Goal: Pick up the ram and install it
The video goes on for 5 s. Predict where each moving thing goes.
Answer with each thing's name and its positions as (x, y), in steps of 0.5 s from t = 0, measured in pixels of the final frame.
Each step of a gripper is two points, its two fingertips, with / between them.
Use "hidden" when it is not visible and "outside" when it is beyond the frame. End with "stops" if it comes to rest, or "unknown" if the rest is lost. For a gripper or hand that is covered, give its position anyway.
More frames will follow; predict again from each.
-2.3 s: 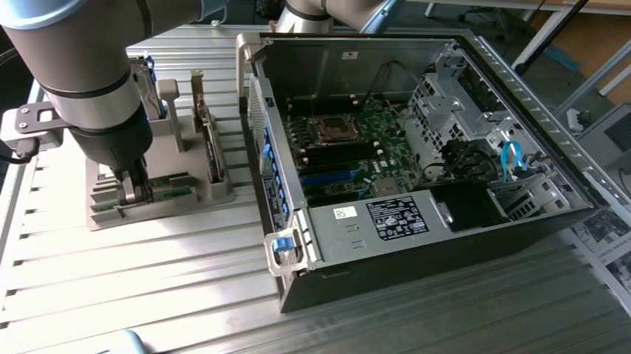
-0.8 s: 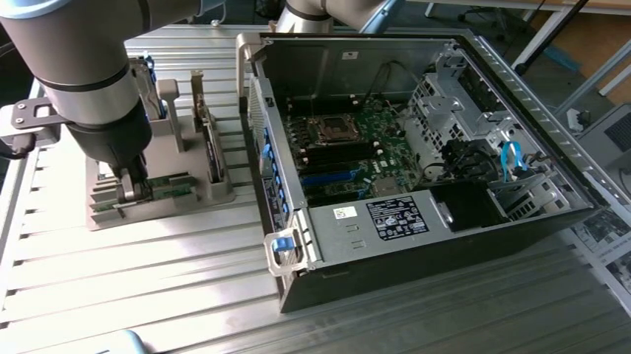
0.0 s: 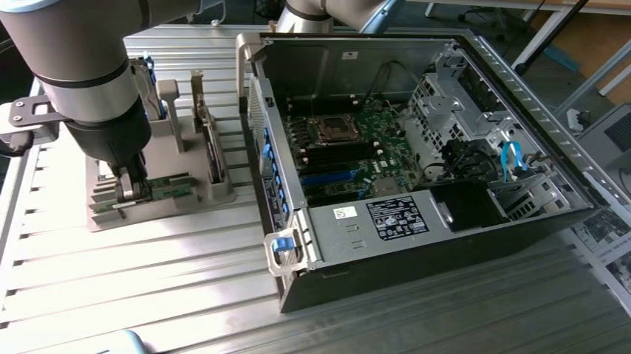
green RAM stick: (141, 200) (140, 200) (140, 202) (139, 203) (138, 203) (137, 201) (136, 198) (135, 196) (134, 194) stops
gripper: (140, 199)/(140, 200) (139, 199)/(140, 201) (139, 200)/(139, 202) (138, 202)/(139, 203) (138, 202)/(138, 204) (137, 200)/(137, 202) (136, 197)/(136, 198) (134, 193)/(134, 195) (133, 191)/(133, 193) stops

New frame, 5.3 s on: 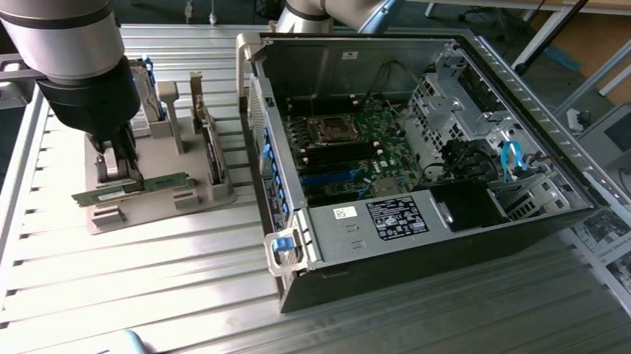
green RAM stick: (131, 190) (130, 189) (130, 188) (129, 187) (128, 185) (127, 182) (126, 180) (126, 176) (125, 172) (125, 169) (124, 165)
gripper: (131, 187)/(131, 189) (130, 186)/(131, 188) (130, 185)/(130, 187) (129, 183)/(129, 185) (128, 181)/(128, 183) (128, 180)/(128, 182) (128, 176)/(128, 178) (128, 172)/(128, 174) (128, 167)/(128, 169) (126, 164)/(127, 166) (125, 161)/(126, 163)

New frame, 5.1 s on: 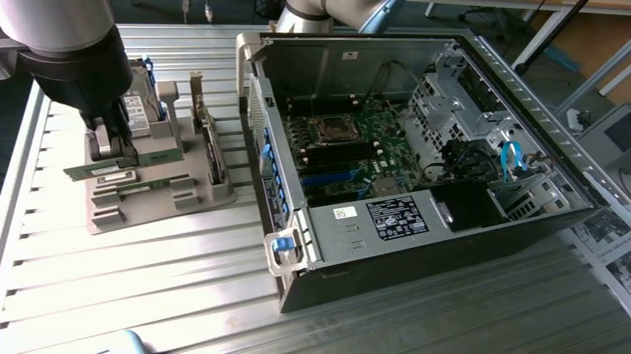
green RAM stick: (124, 164) (124, 163) (123, 161) (122, 160) (122, 159) (121, 158) (120, 157) (120, 156) stops
gripper: (125, 161)/(125, 163) (124, 159)/(125, 161) (124, 157)/(124, 159) (123, 156)/(123, 158) (123, 155)/(123, 157) (122, 154)/(122, 156) (122, 153)/(122, 155) (121, 152)/(121, 154) stops

